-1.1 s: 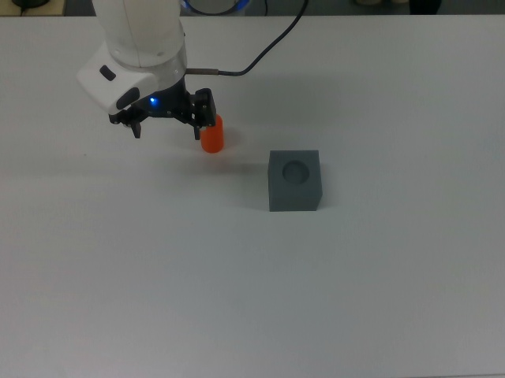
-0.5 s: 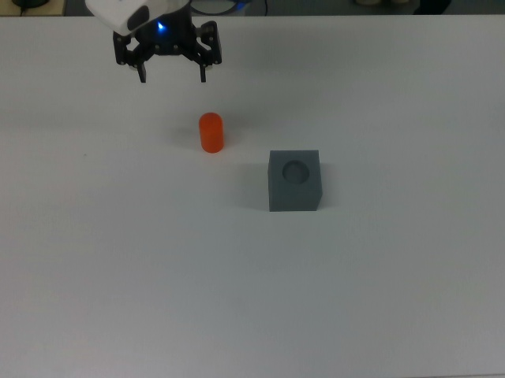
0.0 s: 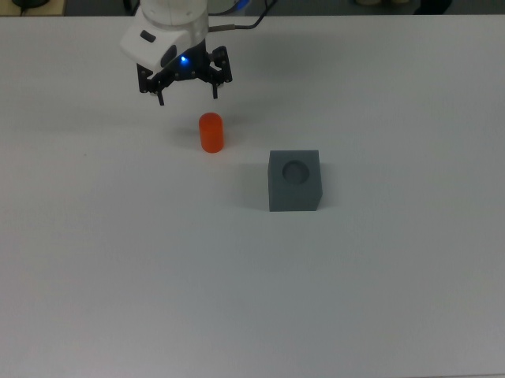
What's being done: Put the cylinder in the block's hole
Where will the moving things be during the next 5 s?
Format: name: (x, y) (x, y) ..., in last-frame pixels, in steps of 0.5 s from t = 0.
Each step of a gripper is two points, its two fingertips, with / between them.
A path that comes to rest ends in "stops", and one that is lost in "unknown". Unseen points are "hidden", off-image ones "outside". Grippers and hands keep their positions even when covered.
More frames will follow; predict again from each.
orange cylinder: (211, 132) (211, 132) (211, 132) (208, 135) (232, 141) (280, 148) (295, 156) (294, 160) (297, 161) stops
gripper: (165, 101)/(214, 95) (187, 116)/(232, 107) (190, 128)/(226, 120) (196, 130)/(220, 124) (219, 133)/(246, 128) (271, 140)/(298, 136) (282, 145)/(310, 142) (282, 151)/(309, 148) (286, 153)/(312, 149) (280, 153)/(315, 148) (250, 136)/(304, 131)

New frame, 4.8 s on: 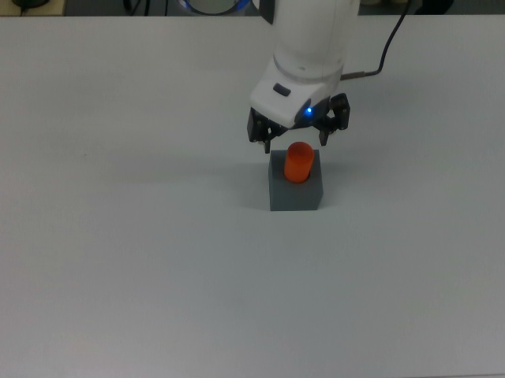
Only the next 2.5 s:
gripper: (272, 149)/(322, 142) (194, 123)/(250, 122) (172, 131)/(226, 133) (167, 132)/(221, 134) (162, 131)/(217, 134) (161, 131)/(216, 134)

